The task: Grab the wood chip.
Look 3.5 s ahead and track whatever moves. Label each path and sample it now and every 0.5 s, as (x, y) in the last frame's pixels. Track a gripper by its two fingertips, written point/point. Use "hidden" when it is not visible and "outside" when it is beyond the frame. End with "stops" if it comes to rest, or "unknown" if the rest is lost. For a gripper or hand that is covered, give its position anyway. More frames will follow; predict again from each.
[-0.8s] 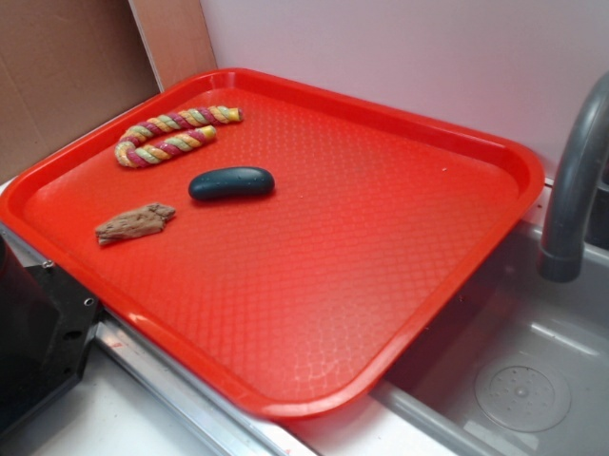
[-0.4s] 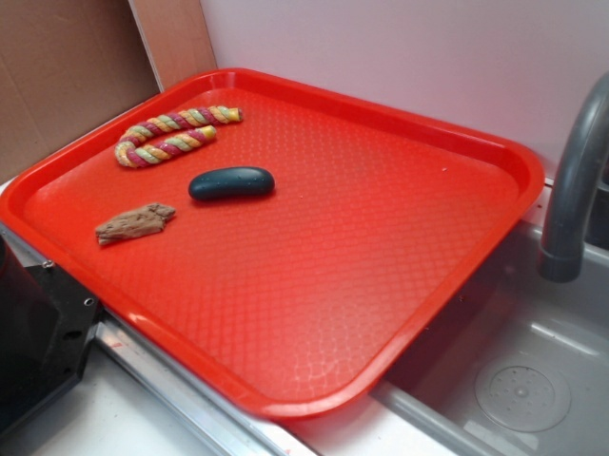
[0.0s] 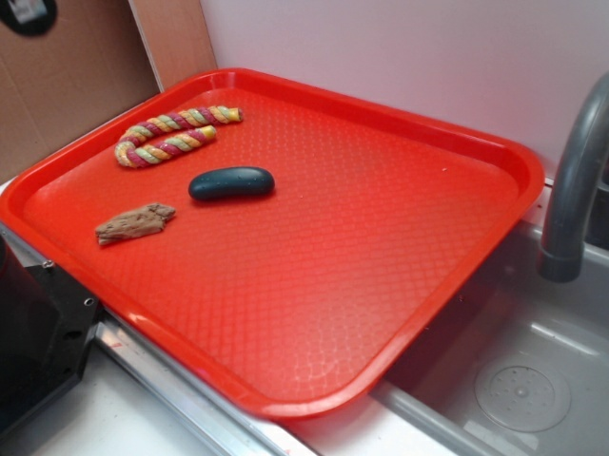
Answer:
brown wood chip: (135, 223) (135, 223) (135, 223) (135, 223) (135, 223) (128, 217) (94, 183) (78, 99)
robot's right gripper: (3, 4)/(40, 25) (46, 69)/(52, 110) (76, 131)/(79, 180) (119, 198)/(121, 247) (130, 215)/(134, 247) (132, 219)/(136, 245) (82, 180)/(99, 204) (72, 75)/(100, 87)

